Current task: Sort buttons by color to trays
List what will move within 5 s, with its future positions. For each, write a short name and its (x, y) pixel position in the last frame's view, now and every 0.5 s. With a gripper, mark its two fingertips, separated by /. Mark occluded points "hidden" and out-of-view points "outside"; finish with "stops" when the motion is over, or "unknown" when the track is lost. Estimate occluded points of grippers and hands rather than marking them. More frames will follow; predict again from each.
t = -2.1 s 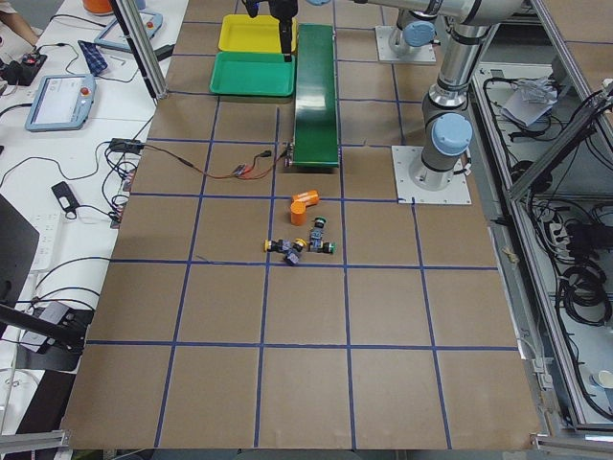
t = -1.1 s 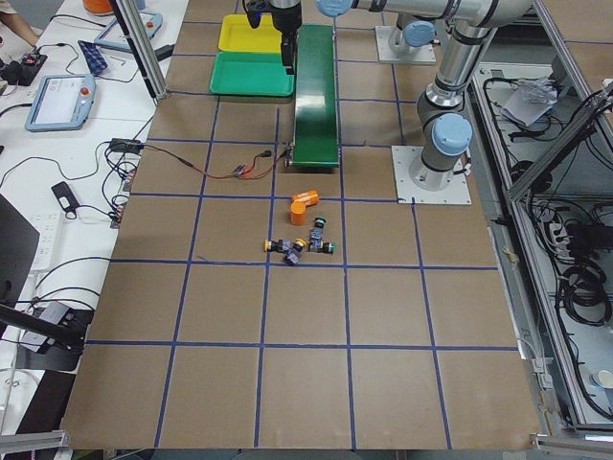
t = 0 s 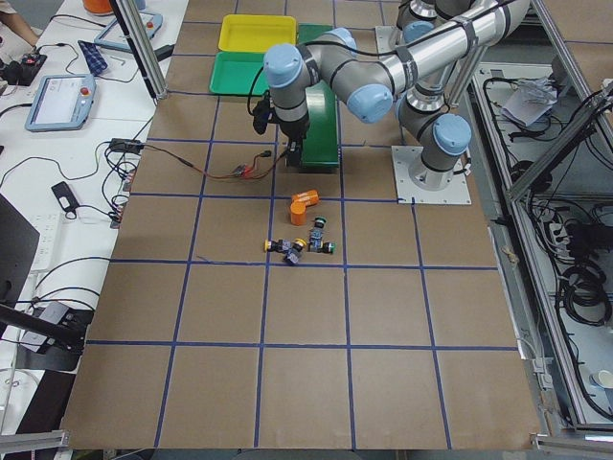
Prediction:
plain orange cylinder: (298, 213) (298, 213) (298, 213) (298, 213) (298, 213) (301, 195) (308, 175) (315, 156) (321, 141) (321, 137) (321, 133)
orange cylinder with white print: (306, 198) (306, 198) (306, 198) (306, 198) (306, 198) (304, 195) (302, 190) (300, 184) stops
robot's left gripper: (298, 175)/(302, 150) (295, 206)/(300, 182) (297, 217)/(301, 193) (297, 220)/(300, 199) (296, 215)/(298, 203) (299, 201)/(301, 188) (304, 160)/(306, 148) (317, 144)/(318, 132) (320, 144)/(320, 129) (309, 143)/(310, 122) (292, 153)/(290, 131)

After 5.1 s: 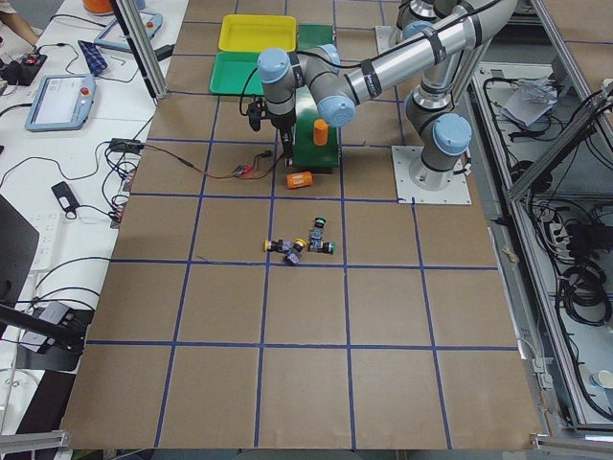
plain orange cylinder: (321, 132) (321, 128) (321, 123) (321, 120) (322, 116) (322, 113) (322, 111) hidden hidden hidden hidden
orange cylinder with white print: (299, 179) (299, 179) (299, 179) (300, 179) (301, 179) (301, 180) (302, 175) (307, 164) (312, 154) (316, 146) (319, 142)
robot's left gripper: (290, 158)/(287, 137) (286, 180)/(278, 160) (291, 192)/(281, 172) (293, 192)/(285, 176) (297, 191)/(289, 175) (296, 189)/(292, 178) (287, 190)/(283, 179) (288, 178)/(288, 165) (303, 158)/(311, 147) (304, 141)/(317, 136) (308, 138)/(322, 136)

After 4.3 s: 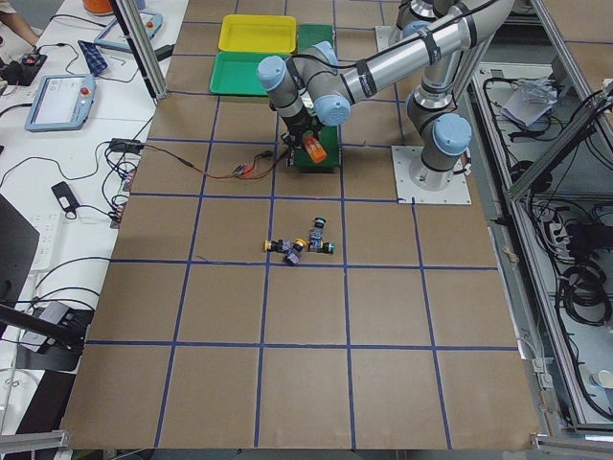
plain orange cylinder: hidden hidden hidden (321, 90) (320, 86) (320, 83) (320, 80) (320, 76) (320, 73) stops
orange cylinder with white print: (314, 148) (317, 143) (320, 139) (323, 136) hidden hidden hidden hidden (321, 115) (320, 110) (320, 106)
green push button: (317, 230) (317, 230) (317, 230) (317, 230) (317, 230) (317, 230) (316, 230) (315, 231) (314, 231) (306, 209) (302, 181)
robot's left gripper: (306, 148)/(318, 140) (305, 138)/(319, 136) (308, 140)/(328, 135) (302, 145)/(325, 138) (299, 174)/(324, 165) (305, 201)/(331, 196) (310, 221)/(337, 219) (304, 231)/(329, 232) (303, 234)/(321, 235) (301, 225)/(313, 226) (294, 179)/(306, 177)
robot's right gripper: outside outside outside outside outside (313, 4)/outside (318, 15)/(322, 2) (319, 22)/(323, 10) (321, 28)/(325, 16) (320, 32)/(324, 21) (318, 41)/(321, 30)

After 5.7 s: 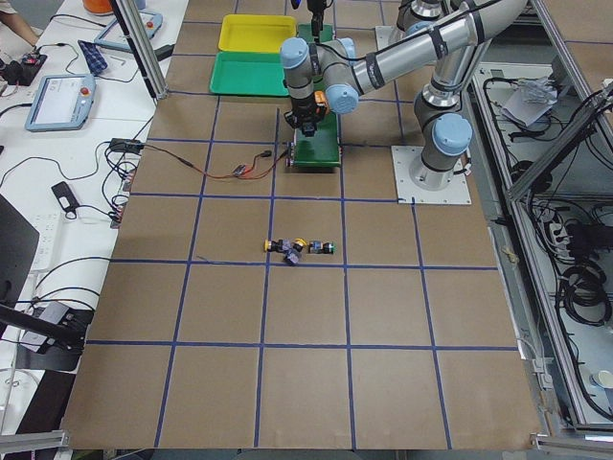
orange cylinder with white print: (319, 102) hidden hidden hidden (316, 89) (316, 87) (316, 84) (316, 81) hidden hidden hidden
green push button: (308, 127) hidden hidden hidden (316, 120) (316, 117) (316, 113) (315, 110) hidden hidden hidden
yellow push button: (277, 246) (277, 246) (277, 246) (277, 246) (277, 246) (277, 246) (277, 246) (277, 246) (282, 217) (288, 181) (295, 145)
robot's left gripper: (304, 133)/(314, 130) (310, 135)/(323, 130) (298, 148)/(322, 139) (298, 188)/(320, 172) (293, 223)/(310, 203) (277, 246)/(287, 222) (275, 253)/(281, 228) (277, 253)/(280, 238) (275, 244)/(278, 234) (278, 207)/(283, 197) (286, 154)/(294, 148)
robot's right gripper: (317, 45)/(320, 34) (317, 46)/(321, 34) (318, 46)/(321, 34) (320, 46)/(323, 34) (324, 46)/(327, 34) (322, 45)/(325, 33) (321, 45)/(325, 33) (319, 42)/(323, 30) (310, 23)/(314, 12) (309, 21)/(313, 9) (304, 13)/(309, 1)

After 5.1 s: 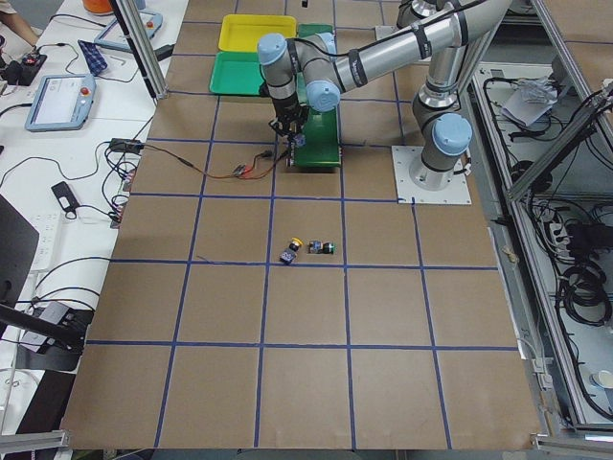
orange cylinder with white print: hidden hidden hidden (315, 60) (315, 57) (315, 55) (315, 52) (315, 49) (315, 46) (315, 43) (316, 40)
green push button: hidden hidden hidden hidden hidden (315, 81) (315, 78) (315, 74) (315, 71) (315, 68) (315, 65)
yellow push button: (296, 137) (301, 132) (307, 127) (312, 122) hidden hidden hidden (312, 107) (312, 103) (312, 99) (312, 96)
robot's left gripper: (289, 145)/(298, 140) (305, 127)/(315, 124) (309, 124)/(320, 122) (296, 124)/(319, 120) (285, 154)/(310, 147) (279, 192)/(306, 192) (272, 228)/(299, 235) (269, 244)/(294, 253) (272, 249)/(295, 258) (277, 252)/(300, 259) (281, 256)/(302, 262)
robot's right gripper: (304, 11)/outside (306, 3)/outside (308, 1)/outside (307, 0)/outside (307, 1)/outside (310, 9)/(330, 5) (312, 15)/(333, 11) (313, 21)/(334, 17) (315, 29)/(336, 24) (312, 38)/(333, 34) (311, 45)/(331, 42)

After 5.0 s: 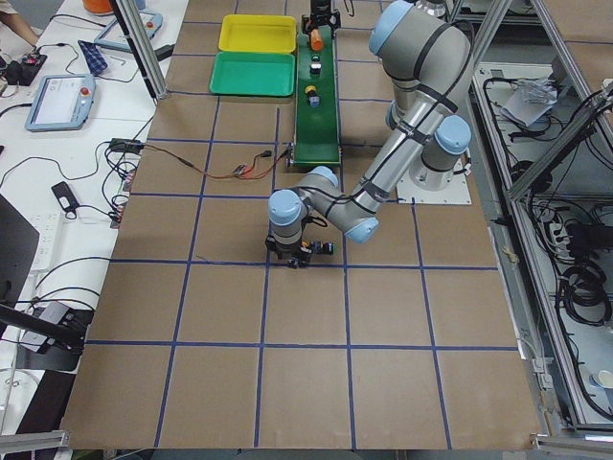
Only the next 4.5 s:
orange cylinder with white print: (316, 40) hidden hidden hidden hidden (315, 25) (315, 23) (315, 21) (312, 21) (308, 21)
green push button: (315, 65) (315, 62) (315, 59) (312, 54) (301, 46) (289, 37) (279, 44) (268, 56) (266, 64) (265, 70)
yellow push button: (312, 96) (312, 93) (312, 90) (312, 87) hidden hidden hidden hidden hidden (312, 68)
yellow push button: (298, 255) (291, 244) (283, 233) (281, 214) (294, 173) (306, 132) (312, 121) (315, 119) hidden hidden
robot's left gripper: (281, 255)/(302, 262) (285, 259)/(296, 263) (279, 251)/(289, 253) (274, 209)/(284, 210) (284, 168)/(293, 168) (303, 138)/(312, 137) (315, 120)/(323, 119) (309, 120)/(324, 117) (297, 137)/(320, 132) (299, 176)/(323, 164)
robot's right gripper: (311, 45)/(331, 41) (310, 53)/(330, 49) (310, 59)/(330, 54) (314, 64)/(330, 60) (313, 58)/(322, 56) (292, 41)/(301, 40) (273, 54)/(282, 54) (263, 63)/(272, 63) (256, 58)/(276, 59) (277, 42)/(298, 39)

